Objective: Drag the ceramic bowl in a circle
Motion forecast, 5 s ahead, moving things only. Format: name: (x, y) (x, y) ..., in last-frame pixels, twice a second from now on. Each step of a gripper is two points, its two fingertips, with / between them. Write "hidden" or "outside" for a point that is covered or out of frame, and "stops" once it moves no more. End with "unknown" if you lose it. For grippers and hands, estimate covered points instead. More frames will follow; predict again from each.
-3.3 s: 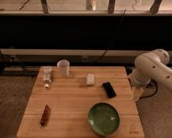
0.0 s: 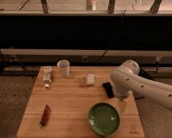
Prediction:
green ceramic bowl: (104, 119) (104, 119) (104, 119) (104, 119) (104, 119) (104, 119) (104, 119) (104, 119) (104, 119) (103, 117) (103, 115)
robot's right gripper: (122, 112)/(114, 92) (115, 114)/(107, 95) (107, 111)/(100, 95) (98, 106)/(94, 95) (92, 99)/(91, 97) (89, 98)/(88, 96) (98, 105)/(93, 93) (105, 112)/(99, 94) (108, 113)/(101, 95) (110, 115)/(103, 97) (110, 114)/(106, 102)

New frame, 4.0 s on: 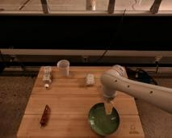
green ceramic bowl: (104, 119) (103, 117) (103, 115) (103, 113) (103, 112) (102, 110) (100, 108) (96, 106) (92, 105) (89, 108) (88, 113)
robot's right gripper: (108, 113)/(101, 95) (110, 115)/(103, 97) (110, 114)/(106, 102) (108, 109)/(107, 107) (99, 104)/(99, 103) (99, 97)/(98, 96) (93, 97)/(92, 96) (90, 95)/(89, 94) (86, 93)/(85, 92) (84, 96)/(84, 95) (82, 101)/(81, 100)

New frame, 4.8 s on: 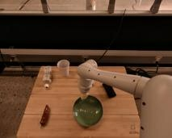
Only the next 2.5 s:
green ceramic bowl: (88, 111) (87, 116) (93, 119) (99, 121) (104, 115) (108, 110)
robot's right gripper: (82, 99)/(82, 98) (82, 103)/(81, 102) (86, 107)/(86, 106) (96, 106)/(96, 105) (103, 103)/(103, 102) (104, 98)/(104, 97)

